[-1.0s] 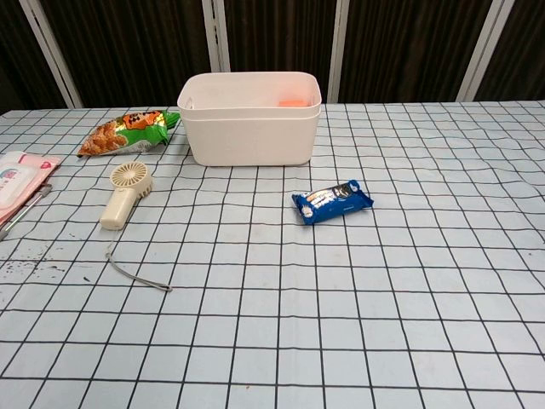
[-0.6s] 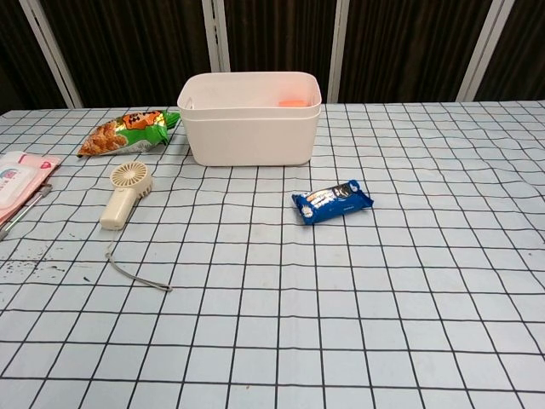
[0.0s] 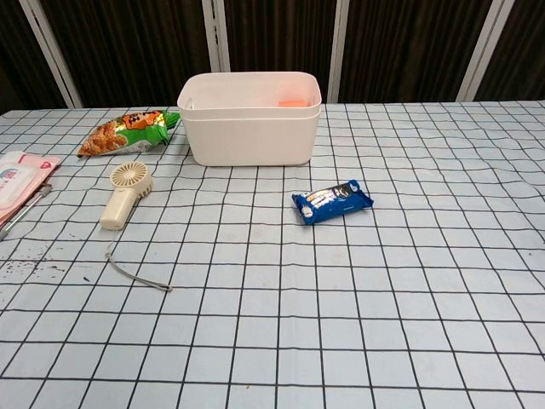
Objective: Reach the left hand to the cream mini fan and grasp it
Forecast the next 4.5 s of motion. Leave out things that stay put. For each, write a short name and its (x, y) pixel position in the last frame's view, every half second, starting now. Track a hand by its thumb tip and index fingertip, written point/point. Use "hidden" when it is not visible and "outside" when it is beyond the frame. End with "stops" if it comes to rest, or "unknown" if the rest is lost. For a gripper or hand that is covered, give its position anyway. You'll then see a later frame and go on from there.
robot hand with orange fingertips: outside (3, 193)/(42, 139) (72, 221)/(106, 175) (84, 228)/(116, 183) (90, 230)/(121, 186) (90, 236)/(123, 187) (96, 239)/(127, 187) (80, 223)/(111, 165) (16, 206)/(52, 104) outside

